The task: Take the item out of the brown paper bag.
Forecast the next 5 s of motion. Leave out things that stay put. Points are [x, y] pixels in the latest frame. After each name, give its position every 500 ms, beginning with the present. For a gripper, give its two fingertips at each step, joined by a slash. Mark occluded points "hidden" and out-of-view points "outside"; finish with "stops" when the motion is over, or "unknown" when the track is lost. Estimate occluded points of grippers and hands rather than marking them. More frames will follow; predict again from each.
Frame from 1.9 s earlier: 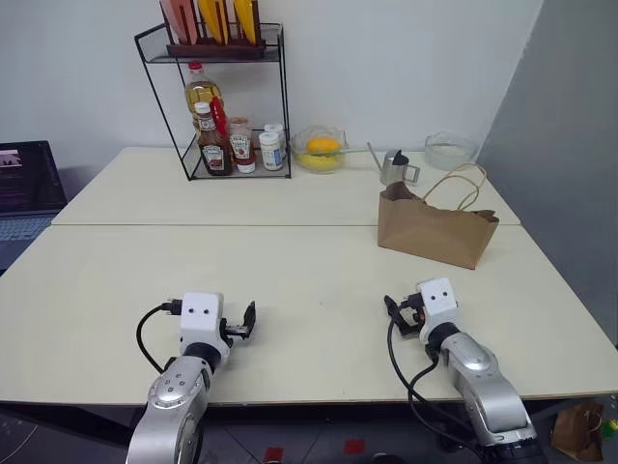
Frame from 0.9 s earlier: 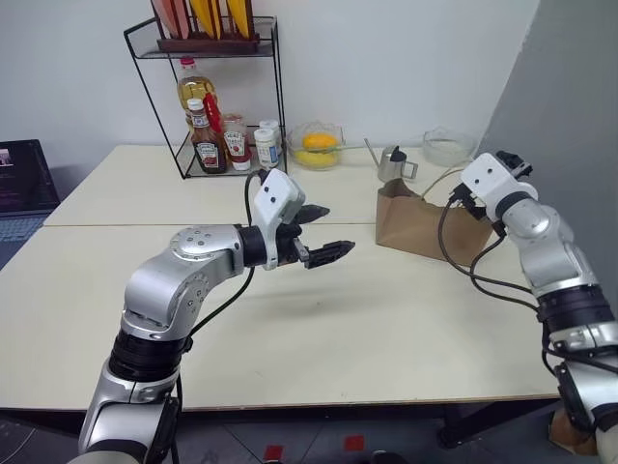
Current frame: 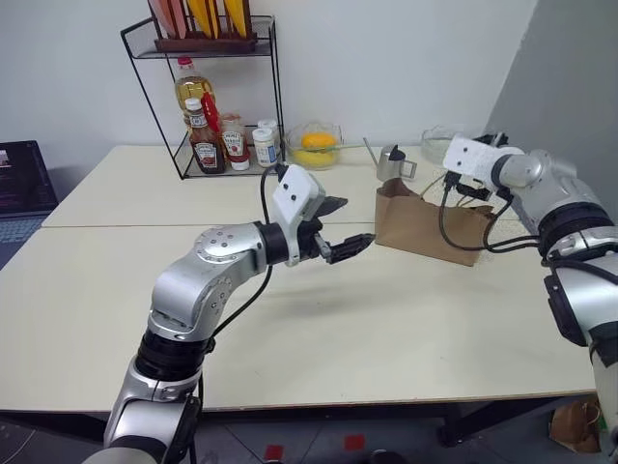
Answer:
brown paper bag: [435, 226] [434, 225] [432, 223] [432, 224] [432, 224] [431, 221] [429, 215] [399, 213] [320, 216] [313, 227] [312, 229]
left gripper: [349, 200]/[376, 236] [350, 190]/[379, 224] [344, 188]/[375, 221] [343, 188]/[374, 220] [342, 188]/[373, 220] [334, 194]/[365, 225] [326, 196]/[359, 226] [293, 195]/[327, 224] [224, 223]/[264, 246] [199, 241]/[242, 257] [202, 238]/[244, 257]
right gripper: [448, 188]/[474, 156] [443, 181]/[464, 154] [442, 160]/[465, 129] [435, 179]/[456, 148] [429, 184]/[447, 150] [431, 167]/[443, 145] [430, 152]/[434, 148] [399, 150]/[403, 146] [319, 149]/[323, 145] [293, 168]/[296, 164] [294, 195]/[300, 187]

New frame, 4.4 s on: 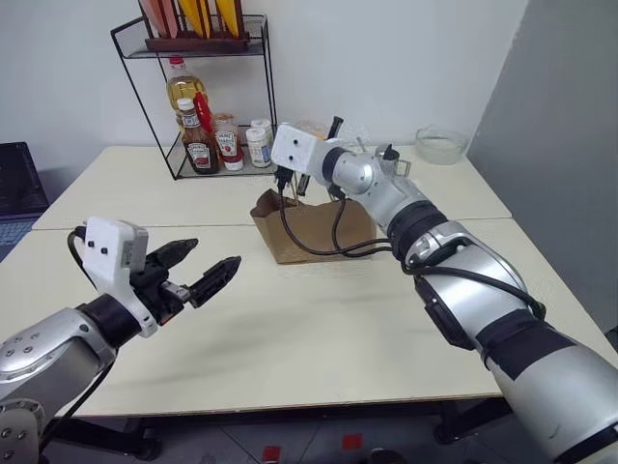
brown paper bag: [313, 226] [312, 229] [314, 229] [315, 229] [316, 234] [317, 238] [318, 248] [323, 261] [327, 272] stops
left gripper: [199, 241]/[241, 257] [199, 240]/[242, 258] [212, 230]/[252, 252] [216, 219]/[252, 246] [240, 230]/[270, 242] [265, 241]/[287, 237] [279, 264]/[300, 263] [311, 286]/[319, 315] [337, 303]/[333, 355] [341, 304]/[335, 350] [344, 306]/[338, 346]
right gripper: [293, 160]/[296, 157] [293, 196]/[296, 191] [302, 191]/[313, 170] [324, 188]/[343, 153] [341, 222]/[361, 187] [357, 255]/[379, 221] [368, 280]/[388, 246] [375, 313]/[390, 278] [382, 346]/[393, 311] [383, 351]/[394, 316] [383, 355]/[396, 320]

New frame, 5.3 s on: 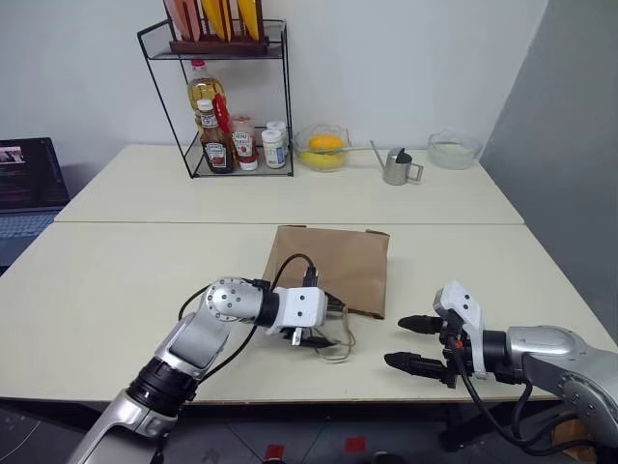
brown paper bag: [327, 272] [327, 272] [327, 272] [327, 272] [325, 268] [323, 263] stops
left gripper: [347, 306]/[339, 343] [347, 303]/[342, 323] [345, 300]/[342, 312] [344, 297]/[343, 301] [340, 254]/[339, 258] [338, 208]/[337, 212] [338, 195]/[337, 199] [339, 194]/[338, 198] [341, 189]/[340, 193] [342, 186]/[341, 190] [341, 184]/[340, 188]
right gripper: [383, 358]/[397, 323] [367, 363]/[376, 330] [347, 369]/[351, 340] [326, 374]/[325, 350] [328, 363]/[327, 357] [327, 361]/[326, 355] [326, 344]/[330, 328] [325, 316]/[337, 283] [316, 295]/[333, 258] [310, 285]/[329, 249] [308, 277]/[327, 244]

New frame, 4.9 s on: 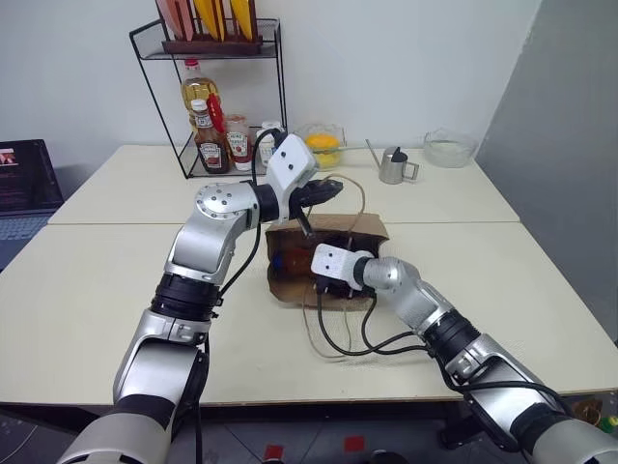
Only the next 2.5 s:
brown paper bag: [326, 260] [326, 256] [326, 252] [326, 247] stops
orange soda bottle: [322, 262] [318, 255] [315, 247] [369, 243] [452, 247] [447, 269]
left gripper: [343, 184]/[342, 188] [333, 186]/[332, 190] [323, 188]/[323, 192] [314, 188]/[313, 191] [321, 187]/[320, 191] [321, 186]/[320, 189]
right gripper: [307, 277]/[326, 246] [310, 274]/[328, 237] [313, 270]/[330, 229] [366, 267]/[387, 228] [449, 266]/[475, 238] [445, 288]/[467, 252]

